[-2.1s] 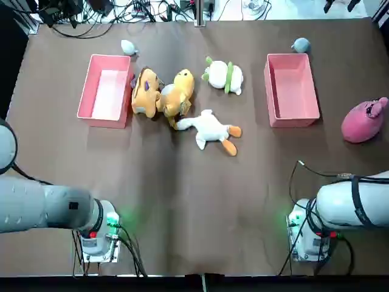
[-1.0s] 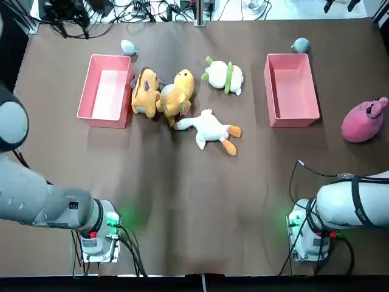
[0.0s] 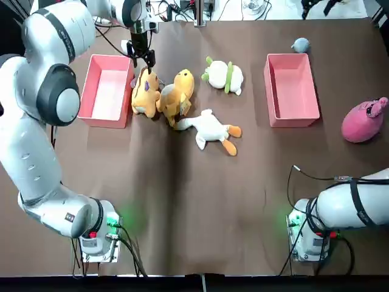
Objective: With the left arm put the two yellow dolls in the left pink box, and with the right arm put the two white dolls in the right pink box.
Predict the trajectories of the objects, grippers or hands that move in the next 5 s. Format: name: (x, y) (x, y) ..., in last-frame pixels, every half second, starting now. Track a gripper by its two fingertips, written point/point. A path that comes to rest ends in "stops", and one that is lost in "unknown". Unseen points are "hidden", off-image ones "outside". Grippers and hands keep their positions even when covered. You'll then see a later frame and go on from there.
yellow plush doll with purple fins: (146, 93) (144, 91) (142, 90) (128, 77) (108, 74) (103, 82) (107, 83) stops
white and green plush doll: (223, 76) (223, 76) (223, 76) (223, 76) (223, 76) (223, 76) (223, 76) (241, 70) (272, 60) (288, 74) (294, 92)
left gripper: (136, 67)/(150, 74) (137, 68)/(148, 73) (138, 70)/(146, 73) (124, 56)/(130, 59) (102, 53)/(109, 54) (96, 60)/(105, 61) (97, 57)/(112, 58) (120, 61)/(137, 63) (158, 68)/(174, 72) (174, 75)/(189, 80) (179, 79)/(188, 84)
right gripper: (304, 19)/(326, 15) (278, 38)/(293, 29) (252, 57)/(260, 44) (233, 73)/(237, 57) (227, 81)/(232, 65) (225, 82)/(230, 68) (226, 80)/(230, 70) (245, 72)/(248, 65) (276, 61)/(279, 53) (294, 76)/(297, 68) (300, 94)/(303, 86)

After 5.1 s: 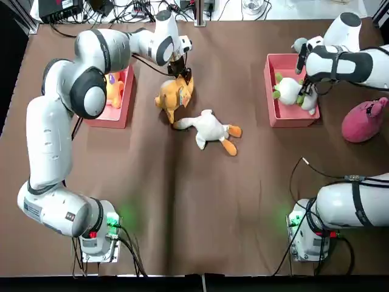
yellow plush doll: (174, 95) (169, 92) (154, 83) (110, 66) (101, 83) (102, 86) (105, 86) (108, 87) (110, 89) stops
white plush duck with orange feet: (210, 130) (210, 130) (210, 130) (210, 130) (210, 130) (209, 130) (209, 130) (220, 116) (245, 87) (276, 71) (297, 78)
left gripper: (179, 80)/(188, 84) (174, 75)/(183, 78) (160, 66)/(170, 69) (117, 50)/(129, 53) (105, 67)/(117, 70) (105, 71)/(118, 74) (108, 72)/(121, 74) (109, 72)/(122, 75) (107, 71)/(122, 75) (104, 73)/(119, 76) (101, 74)/(115, 72)
right gripper: (301, 96)/(304, 88) (300, 103)/(303, 92) (298, 94)/(303, 78) (263, 93)/(268, 77) (222, 119)/(228, 103) (204, 134)/(210, 118) (201, 134)/(205, 123) (215, 114)/(218, 106) (241, 80)/(244, 73) (273, 61)/(275, 54) (295, 68)/(297, 62)

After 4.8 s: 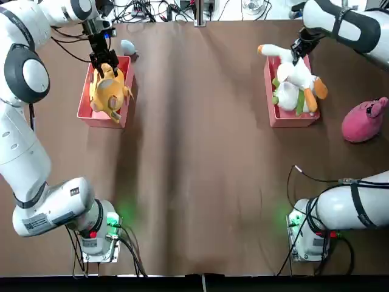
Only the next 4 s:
white plush duck with orange feet: (296, 74) (298, 83) (299, 83) (300, 82) stops
left gripper: (102, 77)/(116, 76) (100, 68)/(114, 67) (87, 57)/(104, 56) (72, 45)/(93, 45) (59, 34)/(83, 35) (54, 30)/(78, 30) (51, 26)/(75, 27) (55, 25)/(79, 25) (57, 24)/(81, 24)
right gripper: (294, 64)/(296, 58) (296, 75)/(298, 68) (296, 67)/(303, 61) (296, 57)/(308, 53) (296, 48)/(314, 45) (303, 42)/(323, 39) (312, 38)/(333, 35) (322, 24)/(344, 22) (328, 16)/(351, 15)

